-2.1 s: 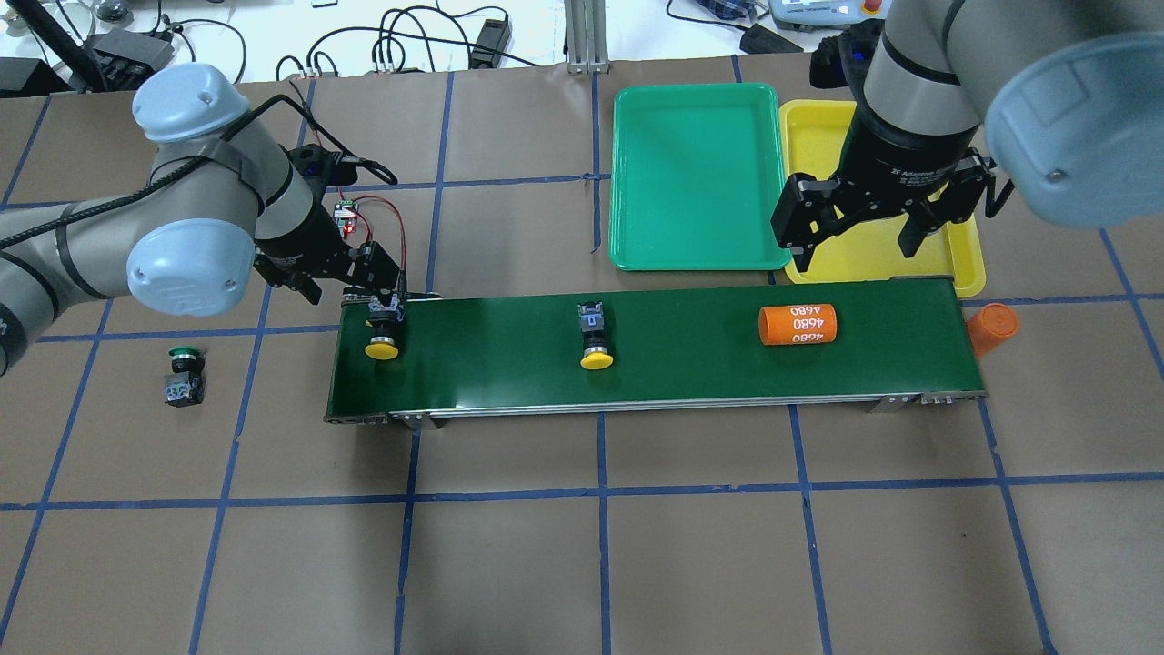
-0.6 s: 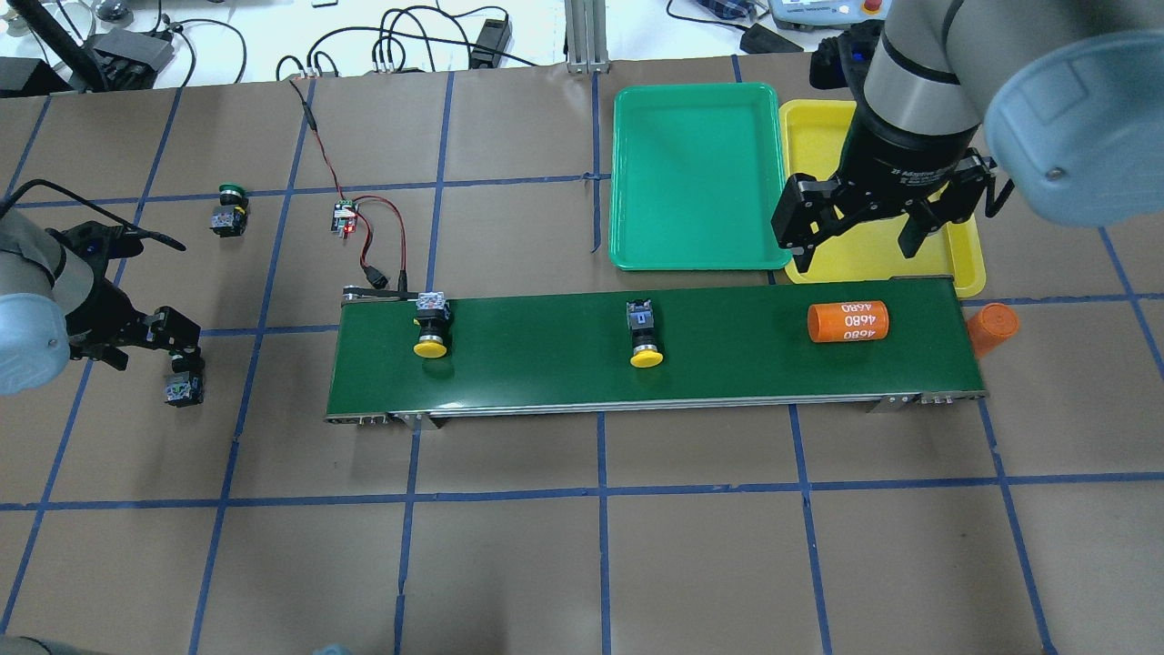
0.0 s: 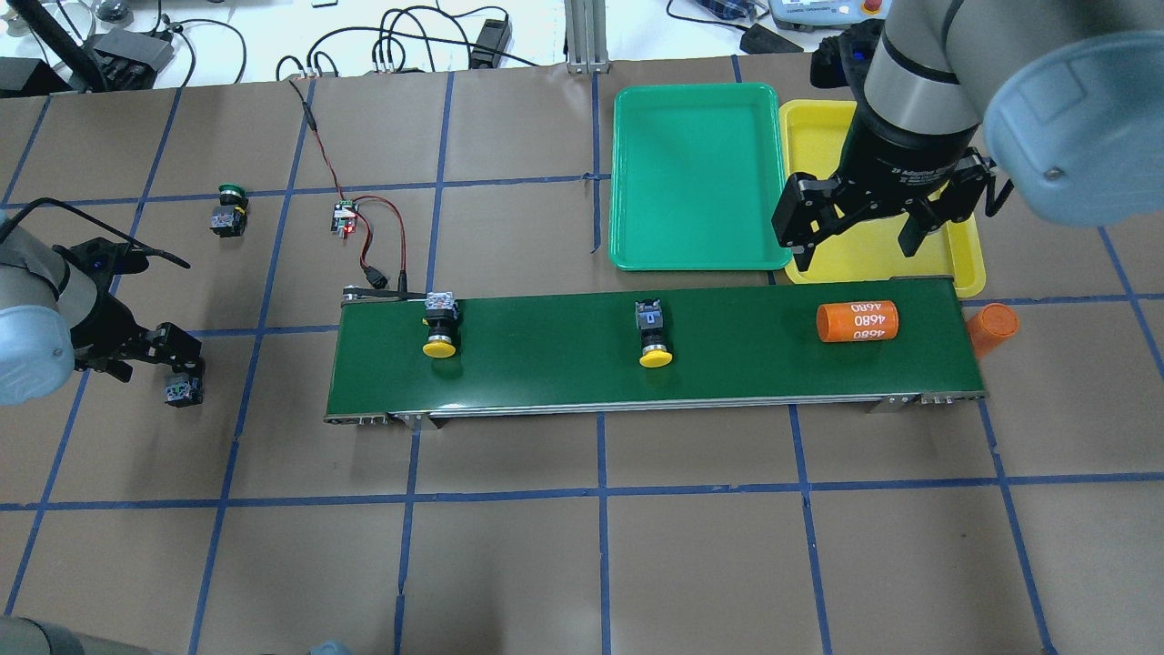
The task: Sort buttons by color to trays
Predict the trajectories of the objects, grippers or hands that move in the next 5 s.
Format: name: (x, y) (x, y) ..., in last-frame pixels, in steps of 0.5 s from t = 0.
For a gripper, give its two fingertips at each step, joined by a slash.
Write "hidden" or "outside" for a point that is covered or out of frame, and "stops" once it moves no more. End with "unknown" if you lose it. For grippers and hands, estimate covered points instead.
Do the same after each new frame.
yellow push button: (653, 333) (674, 331) (690, 331) (707, 329) (724, 329) (737, 330) (747, 321) (773, 263) (803, 213) (840, 190) (826, 182)
yellow push button: (440, 324) (461, 324) (477, 322) (492, 322) (507, 322) (522, 322) (534, 322) (552, 321) (569, 320) (583, 320) (597, 318)
green push button: (184, 377) (184, 377) (181, 372) (172, 328) (225, 280) (282, 279) (305, 282) (336, 282) (365, 287) (386, 307) (392, 316)
orange cylinder marked 4680: (857, 322) (880, 320) (896, 318) (912, 318) (929, 317) (944, 316) (957, 314) (979, 311) (998, 307) (1002, 298) (1004, 298)
plain orange cylinder: (989, 331) (989, 331) (989, 331) (989, 331) (989, 331) (989, 331) (994, 332) (1022, 340) (1044, 346) hidden hidden
robot's left gripper: (140, 381)/(203, 377) (151, 384)/(212, 379) (172, 379)/(201, 377) (163, 336)/(192, 336) (213, 281)/(243, 283) (276, 280)/(305, 283) (298, 288)/(328, 290) (312, 287)/(344, 284) (356, 300)/(386, 284) (376, 322)/(397, 298) (383, 336)/(401, 309)
robot's right gripper: (798, 258)/(891, 246) (765, 243)/(853, 237) (743, 252)/(823, 248) (697, 284)/(772, 280) (679, 308)/(749, 298) (692, 318)/(756, 305) (717, 310)/(741, 305) (722, 252)/(746, 248) (789, 187)/(813, 182) (831, 171)/(856, 164) (821, 178)/(880, 163)

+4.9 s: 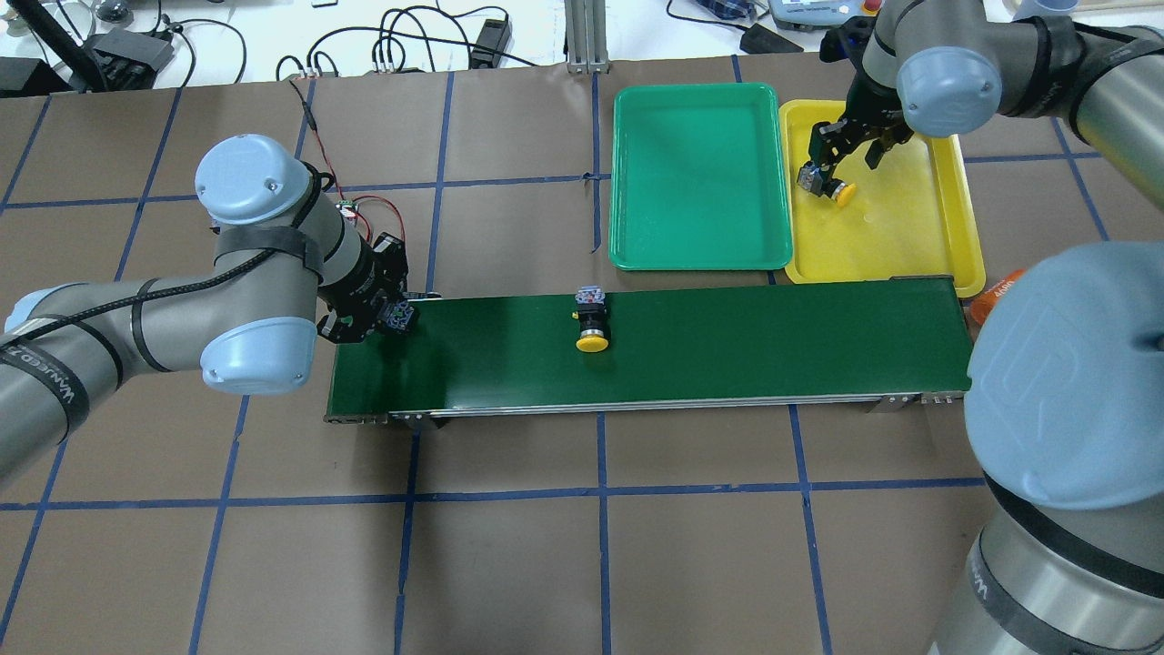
yellow push button: (591, 318) (611, 318) (623, 317) (639, 317) (657, 316) (673, 315) (688, 315) (701, 315) (716, 315) (731, 315) (746, 315)
green push button: (387, 313) (402, 324) (413, 324) (428, 324) (447, 324) (462, 322) (477, 322) (490, 322) (506, 321) (521, 321) (537, 320)
robot's left gripper: (382, 332)/(399, 306) (377, 345)/(406, 300) (327, 313)/(378, 262) (212, 262)/(282, 232) (160, 244)/(231, 229) (154, 209)/(222, 204) (178, 200)/(238, 202) (178, 204)/(233, 208) (192, 210)/(245, 215) (216, 222)/(257, 224) (219, 212)/(242, 213)
robot's right gripper: (825, 176)/(874, 163) (818, 200)/(879, 185) (774, 259)/(841, 246) (737, 308)/(808, 299) (734, 311)/(806, 302) (738, 320)/(811, 310) (736, 322)/(809, 313) (720, 305)/(790, 298) (713, 302)/(781, 295) (705, 305)/(770, 300) (716, 308)/(760, 304)

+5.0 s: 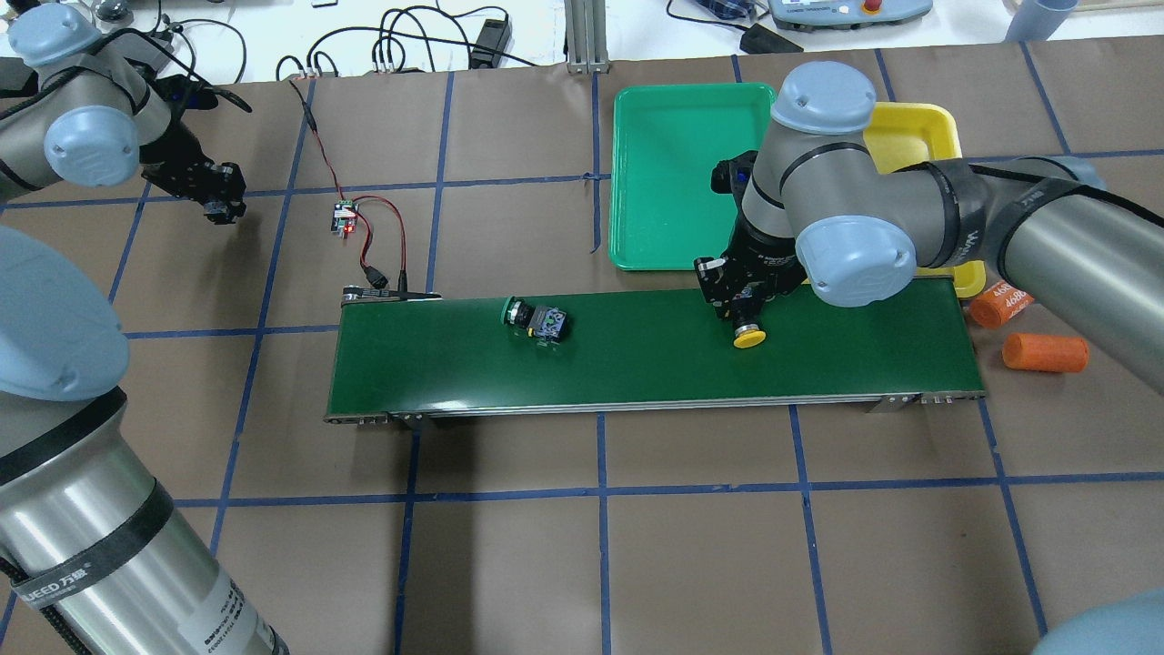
yellow push button: (746, 315) (747, 287) (835, 207) (881, 187) (885, 201) (884, 204) hidden hidden hidden hidden (884, 204)
green push button: (536, 320) (547, 320) (566, 319) (583, 317) (598, 317) (617, 315) (633, 315) (651, 315) (668, 313) (682, 313) (700, 313)
green push button: (224, 198) (207, 182) (254, 230) (301, 266) (333, 290) (346, 322) (352, 339) (372, 345) (390, 344) (406, 344) (424, 342)
robot's left gripper: (219, 212)/(242, 213) (209, 194)/(235, 195) (254, 244)/(282, 245) (305, 283)/(334, 285) (332, 303)/(361, 307) (343, 335)/(371, 338) (347, 350)/(374, 354) (325, 335)/(386, 343) (286, 295)/(356, 304) (244, 242)/(321, 252) (197, 245)/(283, 258)
robot's right gripper: (716, 308)/(760, 304) (729, 245)/(759, 242) (814, 185)/(841, 181) (869, 189)/(894, 184) (862, 188)/(915, 175) (832, 210)/(889, 194) (769, 278)/(830, 257) (731, 332)/(788, 297) (727, 355)/(762, 302) (730, 341)/(745, 279) (724, 333)/(737, 273)

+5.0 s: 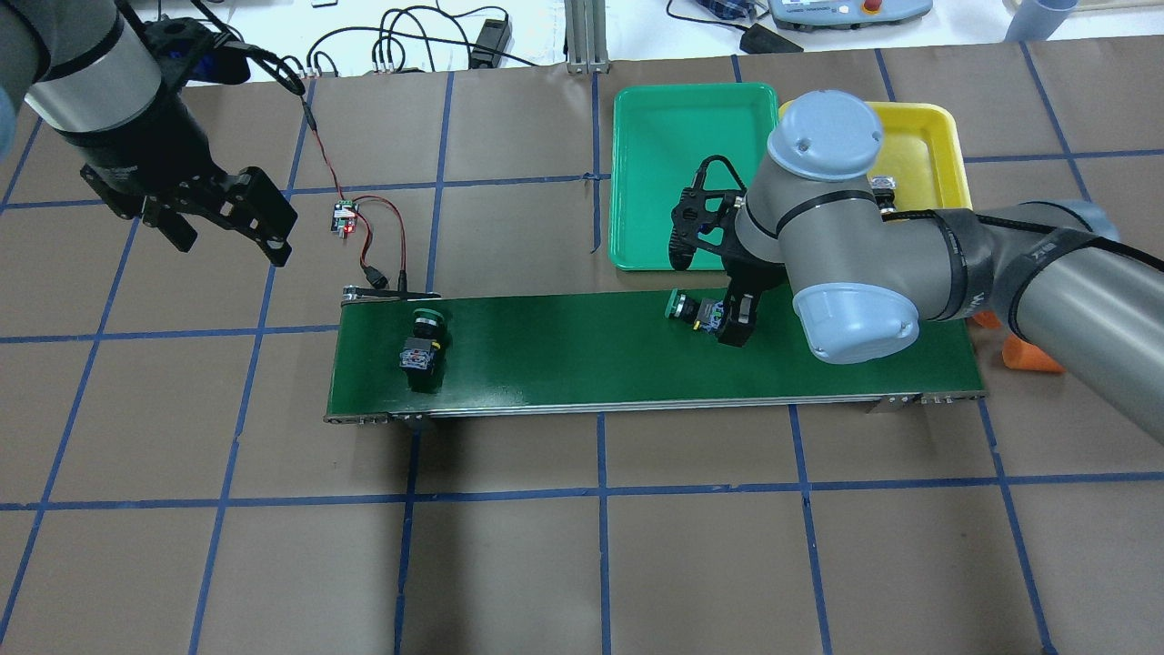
green push button: (700, 313) (713, 315) (718, 320) (721, 267) (733, 238) (742, 218) stops
green push button: (424, 342) (438, 342) (456, 340) (473, 340) (489, 340) (506, 338) (521, 338) (536, 338) (552, 337) (568, 337) (580, 336)
robot's left gripper: (197, 245)/(283, 258) (200, 250)/(287, 258) (231, 247)/(322, 248) (242, 239)/(333, 242) (241, 235)/(332, 237) (241, 236)/(332, 238) stops
robot's right gripper: (725, 333)/(737, 273) (725, 344)/(733, 297) (725, 336)/(730, 310) (729, 268)/(735, 242) (770, 219)/(778, 195) (777, 223)/(797, 175) (781, 230)/(809, 183) (784, 261)/(827, 221) (782, 303)/(845, 279) (778, 313)/(851, 305) (781, 299)/(854, 292)

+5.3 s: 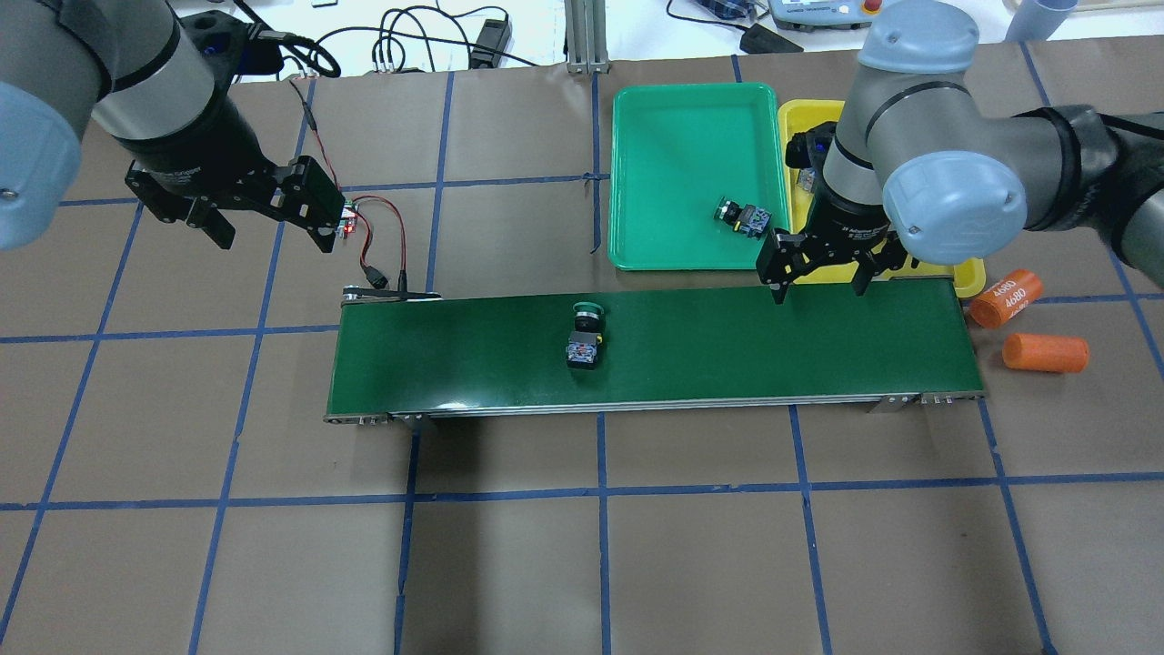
green push button: (586, 335) (608, 334) (623, 333) (638, 333) (652, 333) (669, 331) (685, 331) (701, 331) (718, 329) (734, 329) (749, 329)
robot's left gripper: (235, 238)/(327, 241) (236, 238)/(327, 241) (236, 238)/(327, 241) (238, 235)/(327, 238) (245, 237)/(333, 240) (247, 232)/(334, 235) (248, 227)/(335, 230) (246, 228)/(331, 229) (247, 223)/(332, 225) stops
robot's right gripper: (779, 285)/(852, 278) (773, 278)/(846, 270) (770, 283)/(843, 276) (770, 288)/(842, 281) (768, 302)/(840, 294) (769, 317)/(839, 309) (768, 317)/(839, 309) (763, 315)/(835, 311) (732, 323)/(804, 320) (727, 327)/(799, 325) (726, 339)/(797, 338)

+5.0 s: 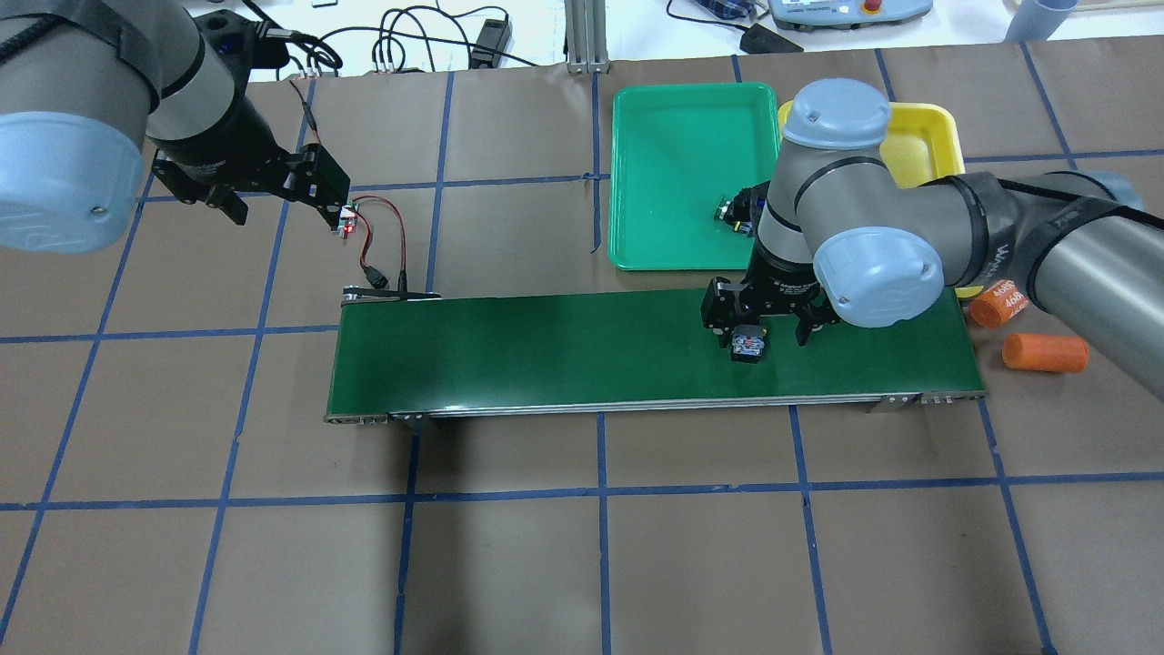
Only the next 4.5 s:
green push button: (749, 329) (761, 328) (766, 279) (768, 229) (760, 195) (736, 171) (715, 162) stops
robot's left gripper: (249, 218)/(334, 220) (249, 217)/(334, 218) (249, 217)/(334, 218) (249, 219)/(334, 220) (251, 219)/(335, 221) (251, 219)/(335, 221) (257, 223)/(340, 225) (254, 228)/(337, 230) (234, 224)/(321, 229) (232, 236)/(324, 238)
robot's right gripper: (726, 339)/(797, 338) (732, 344)/(784, 343) (742, 320)/(773, 319) (759, 232)/(790, 229) (762, 159)/(792, 155) (745, 149)/(811, 142) (752, 151)/(827, 142) (779, 156)/(868, 145) (778, 159)/(870, 152) (783, 165)/(875, 158)

